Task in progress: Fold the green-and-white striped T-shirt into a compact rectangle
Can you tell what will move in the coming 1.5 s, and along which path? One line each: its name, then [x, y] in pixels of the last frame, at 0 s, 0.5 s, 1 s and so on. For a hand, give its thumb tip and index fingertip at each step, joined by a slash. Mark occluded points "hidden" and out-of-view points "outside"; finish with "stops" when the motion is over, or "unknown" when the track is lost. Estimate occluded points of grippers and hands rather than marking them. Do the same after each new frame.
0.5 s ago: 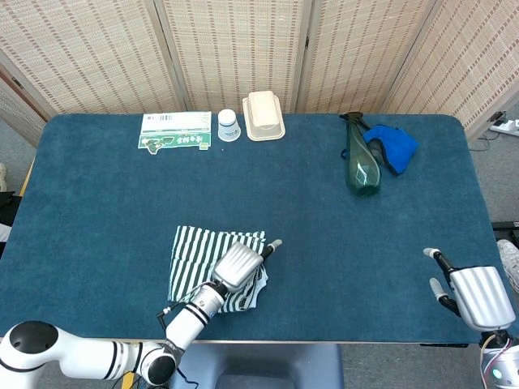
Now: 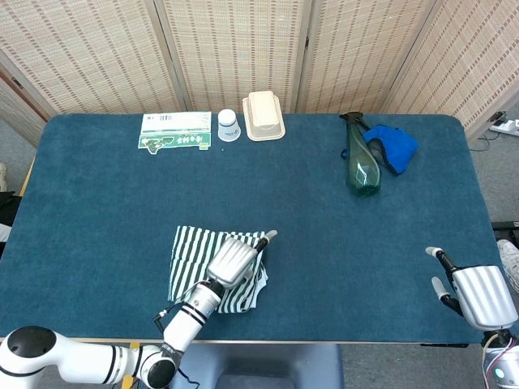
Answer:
left robot hand: [251, 273]/[276, 232] [189, 259]/[204, 214] [111, 266]/[112, 221] [73, 282]/[69, 239]
right robot hand: [435, 278]/[427, 250] [439, 276]/[432, 247] [446, 274]/[440, 244] [445, 276]/[441, 240]

